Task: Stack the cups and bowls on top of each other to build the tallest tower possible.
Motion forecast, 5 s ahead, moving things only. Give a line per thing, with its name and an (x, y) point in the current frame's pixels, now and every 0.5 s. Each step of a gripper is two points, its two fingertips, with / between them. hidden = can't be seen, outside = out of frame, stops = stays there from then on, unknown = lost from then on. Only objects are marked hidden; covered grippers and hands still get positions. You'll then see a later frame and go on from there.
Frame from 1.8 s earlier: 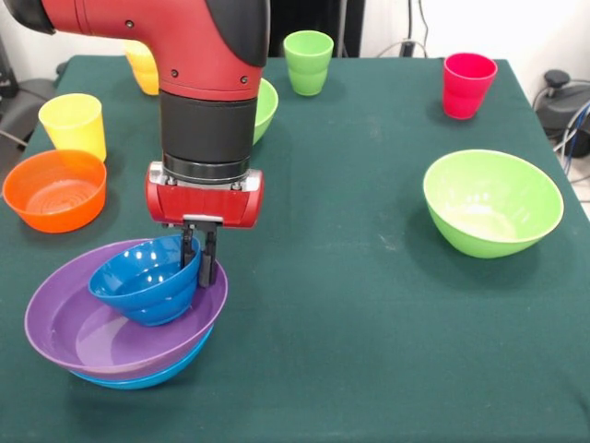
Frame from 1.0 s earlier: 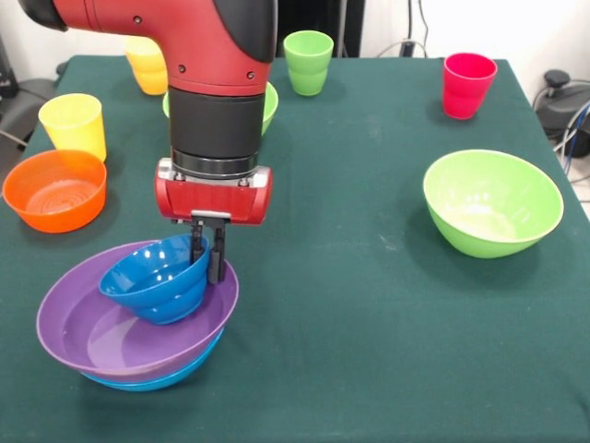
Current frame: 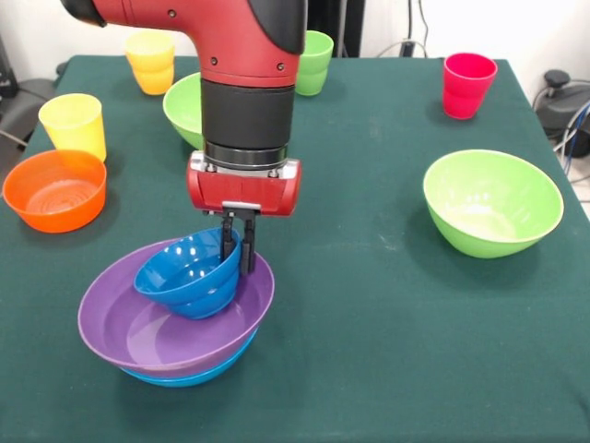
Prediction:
small dark blue bowl: (190, 273) (205, 263) (219, 251) (234, 233) (250, 218) (255, 212) (253, 211) (258, 201) (296, 169) (330, 141) (316, 138)
wide purple bowl: (176, 307) (191, 297) (206, 283) (234, 253) (256, 228) (255, 222) (254, 221) (254, 237) (255, 239) (240, 238) (243, 239)
large light blue bowl: (180, 320) (193, 312) (206, 302) (228, 283) (252, 260) (256, 260) (255, 260) (254, 260) (250, 271) (235, 269) (239, 270)
gripper: (241, 271)/(241, 271) (250, 265)/(250, 265) (265, 253)/(265, 253) (277, 238)/(277, 238) (295, 215)/(295, 215) (296, 212)/(296, 212) (295, 212)/(295, 212) (295, 207)/(295, 207) (334, 172)/(334, 172) (371, 144)/(371, 144) (363, 138)/(363, 138)

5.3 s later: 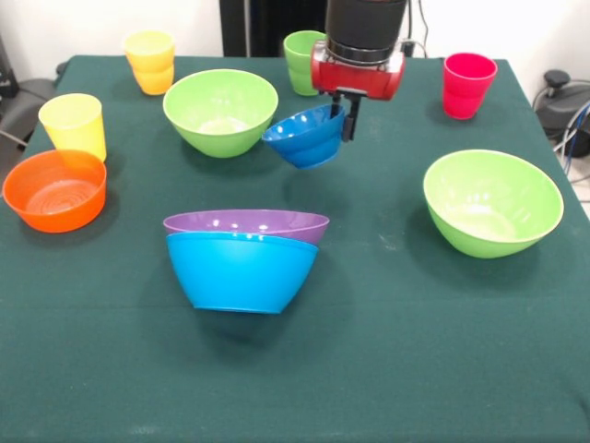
small dark blue bowl: (307, 136) (306, 156) (309, 161) (307, 160) (308, 168) (337, 174) (333, 172) stops
gripper: (343, 140)/(332, 138) (346, 141)/(315, 135) (345, 141)/(314, 135) (346, 149)/(314, 143) (358, 170)/(323, 162) (372, 177)/(335, 170) (372, 188)/(335, 180) (349, 244)/(310, 235) (328, 267)/(291, 257) stops

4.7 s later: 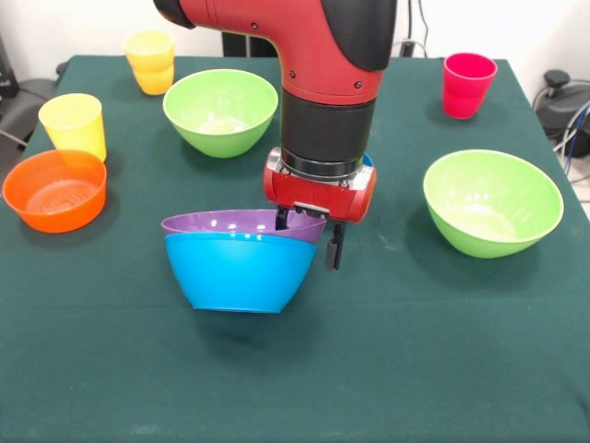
wide purple bowl: (244, 240) (244, 240) (231, 241) (230, 242) (233, 241) (232, 241) (228, 240) (211, 240) (191, 236) (186, 235) (184, 234)
large light blue bowl: (240, 270) (240, 270) (225, 270) (220, 272) (220, 271) (218, 269) (215, 269) (197, 269) (179, 264) stops
gripper: (328, 267)/(291, 258) (326, 267)/(289, 257) (296, 265)/(259, 254) (273, 275)/(235, 263) (275, 272)/(236, 260) (276, 270)/(237, 258) (272, 270)/(233, 258) (229, 268)/(192, 255) (197, 255)/(161, 240) (184, 242)/(152, 222) (188, 231)/(158, 209)

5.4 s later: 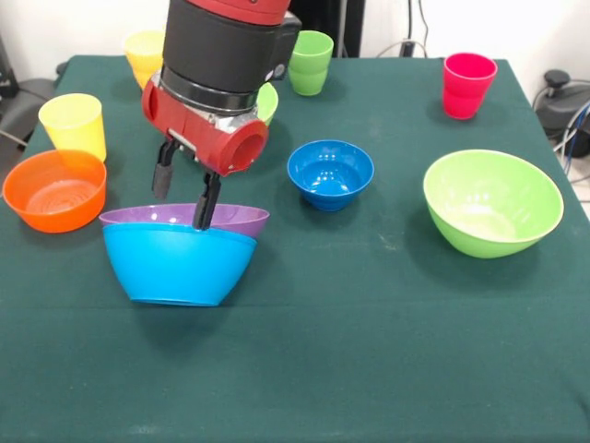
wide purple bowl: (184, 234) (184, 234) (184, 234) (184, 234) (180, 236) (175, 242) (169, 263) (163, 295) stops
large light blue bowl: (179, 263) (179, 263) (179, 263) (179, 263) (175, 268) (171, 278) (167, 297) (163, 317) stops
gripper: (196, 223)/(167, 200) (205, 217)/(178, 192) (197, 213)/(180, 186) (182, 208)/(168, 180) (157, 232)/(147, 202) (155, 261)/(148, 229) (161, 278)/(154, 246) (167, 285)/(160, 252) (165, 292)/(158, 258) (162, 323)/(154, 288) (135, 328)/(130, 295)

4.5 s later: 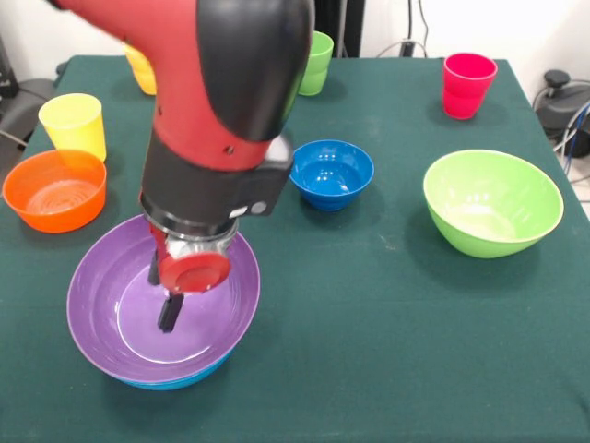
wide purple bowl: (163, 296) (163, 296) (162, 290) (151, 296) (149, 302) (150, 310) (151, 319) (172, 337) (190, 351) (207, 357) (223, 361)
large light blue bowl: (163, 317) (163, 317) (162, 310) (153, 313) (150, 316) (149, 323) (149, 330) (167, 350) (185, 366) (196, 371) (204, 371)
gripper: (162, 323)/(154, 288) (135, 328)/(130, 295) (114, 334)/(111, 300) (108, 347)/(105, 312) (111, 354)/(107, 319) (111, 360)/(106, 326) (116, 371)/(110, 336) (135, 393)/(126, 357) (156, 411)/(146, 375) (176, 417)/(165, 380) (212, 412)/(200, 376)

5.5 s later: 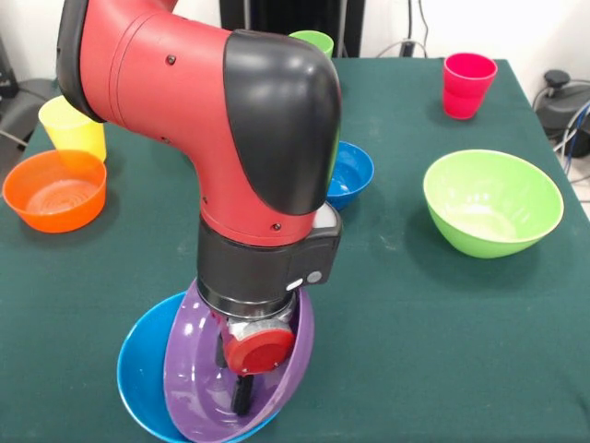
wide purple bowl: (239, 355) (244, 350) (249, 339) (260, 329) (267, 323) (276, 318) (290, 311) (302, 305) (308, 300) (312, 295) (316, 290)
large light blue bowl: (206, 367) (209, 363) (216, 354) (227, 346) (234, 340) (243, 336) (256, 331) (269, 326) (276, 322) (280, 318) (285, 313)
gripper: (234, 404)/(223, 369) (239, 398)/(229, 364) (244, 385)/(235, 351) (254, 373)/(246, 340) (264, 366)/(257, 334) (272, 360)/(264, 328) (288, 350)/(280, 318) (307, 341)/(298, 310) (314, 334)/(305, 303) (318, 325)/(310, 295) (328, 309)/(321, 280)

